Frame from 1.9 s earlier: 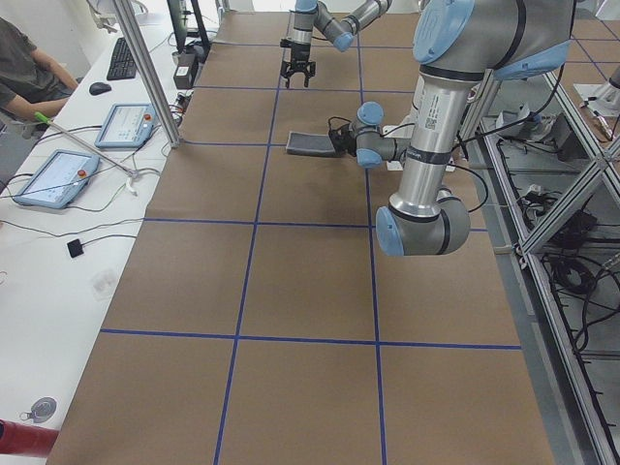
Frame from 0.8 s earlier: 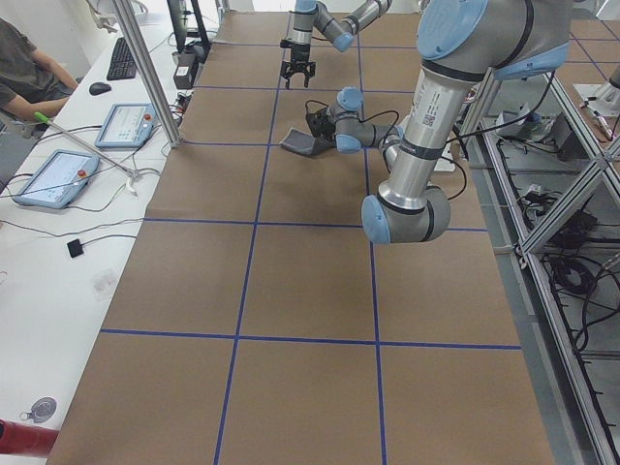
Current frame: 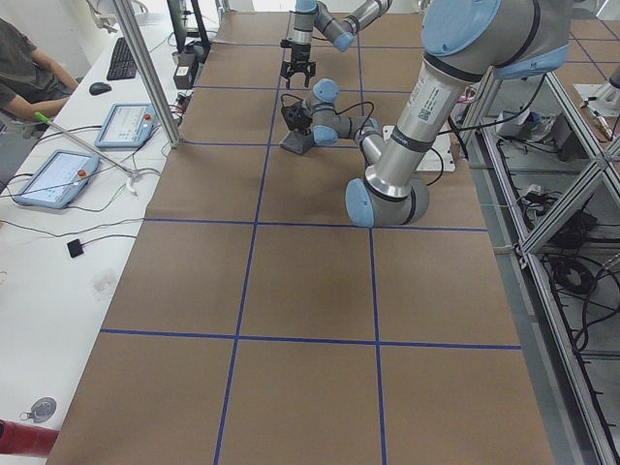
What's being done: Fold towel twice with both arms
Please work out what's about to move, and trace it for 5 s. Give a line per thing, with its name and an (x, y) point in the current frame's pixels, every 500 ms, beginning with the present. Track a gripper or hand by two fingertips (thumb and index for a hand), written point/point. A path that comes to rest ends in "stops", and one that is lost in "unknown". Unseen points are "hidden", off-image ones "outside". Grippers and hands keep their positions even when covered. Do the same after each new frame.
robot's left gripper: (293, 128)/(293, 127) (288, 125)/(288, 125) (284, 129)/(284, 129) (281, 131)/(281, 131) (280, 133)/(280, 133) (283, 141)/(277, 128) (288, 142)/(278, 123) (291, 146)/(281, 127) (292, 147)/(283, 129) (296, 143)/(286, 125) (297, 144)/(287, 126)

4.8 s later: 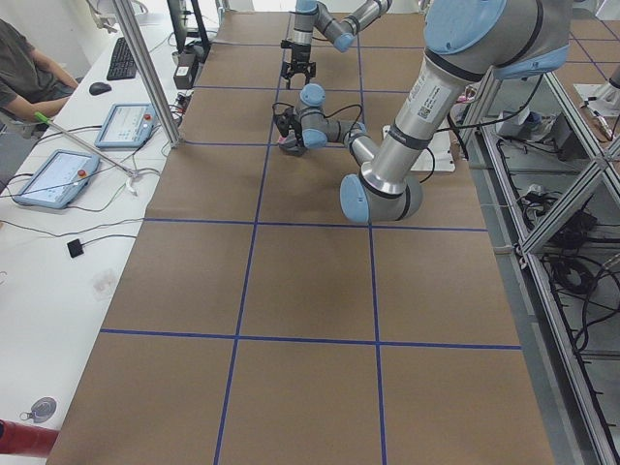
hand on the right: outside outside outside outside outside outside outside outside (91, 65)/(106, 60) (97, 66)/(111, 60) (104, 67)/(119, 60)
robot's left gripper: (297, 144)/(287, 125) (297, 146)/(287, 128) (297, 149)/(287, 131) (297, 150)/(287, 131) (295, 145)/(286, 127) (297, 148)/(287, 128) (300, 154)/(290, 134) stops
robot's right gripper: (289, 88)/(306, 88) (289, 88)/(306, 88) (289, 88)/(306, 87) (289, 88)/(306, 87) (289, 88)/(306, 88) (281, 96)/(298, 95) (271, 113)/(286, 109) (281, 123)/(288, 117) (283, 126)/(284, 121) (281, 129)/(280, 124) (282, 131)/(281, 126)

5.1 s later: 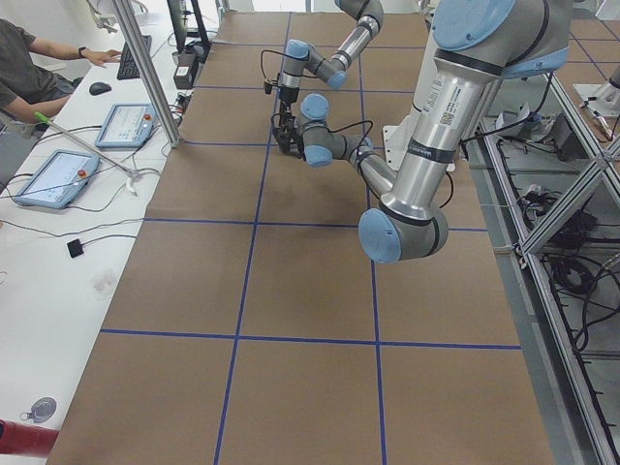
hand on the left: outside outside (57, 106)/(61, 111) (49, 110)/(51, 116) (42, 113)/(44, 120) (48, 107)/(53, 114) (58, 105)/(63, 110) (65, 104)/(69, 108) stops
hand on the right: (106, 67)/(120, 60) (82, 67)/(95, 64) (63, 66)/(73, 66) (86, 45)/(96, 47) (100, 33)/(110, 35) (66, 69)/(76, 69) (68, 85)/(75, 86) (70, 94)/(75, 96) stops
robot's right gripper: (282, 131)/(281, 126) (284, 133)/(282, 128) (282, 133)/(280, 128) (281, 132)/(280, 130) (281, 130)/(281, 130) (286, 127)/(286, 127) (289, 122)/(289, 122) (292, 123)/(292, 123) (290, 124)/(290, 124) (290, 122)/(288, 118) (295, 126)/(292, 118)

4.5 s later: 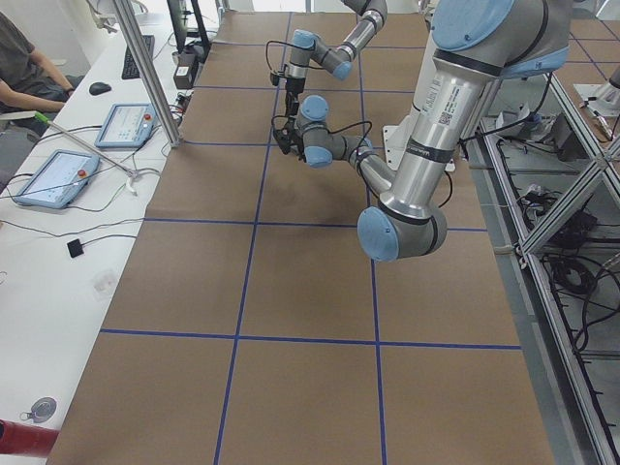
robot's right gripper: (290, 122)/(288, 117) (296, 127)/(292, 118) (300, 132)/(297, 125) (300, 132)/(298, 127) (300, 131)/(298, 126) (300, 131)/(299, 126) (300, 130)/(300, 129) (299, 128)/(299, 128) (295, 125)/(295, 125) stops

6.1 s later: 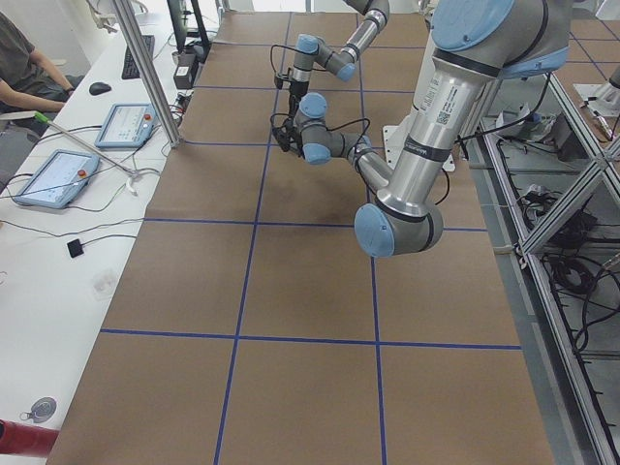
robot's left gripper: (299, 155)/(288, 136) (299, 152)/(287, 132) (295, 172)/(286, 150) (296, 236)/(297, 212) (296, 287)/(304, 261) (289, 296)/(296, 267) (296, 304)/(301, 273) (295, 304)/(301, 273) (291, 300)/(297, 270) (288, 317)/(291, 284) (293, 323)/(293, 288)
robot's right gripper: (293, 124)/(291, 117) (292, 118)/(290, 110) (284, 87)/(286, 80) (285, 52)/(287, 44) (291, 24)/(291, 16) (294, 16)/(293, 7) (297, 16)/(295, 7) (297, 16)/(296, 8) (299, 16)/(297, 8) (300, 14)/(299, 6) (302, 12)/(301, 4)

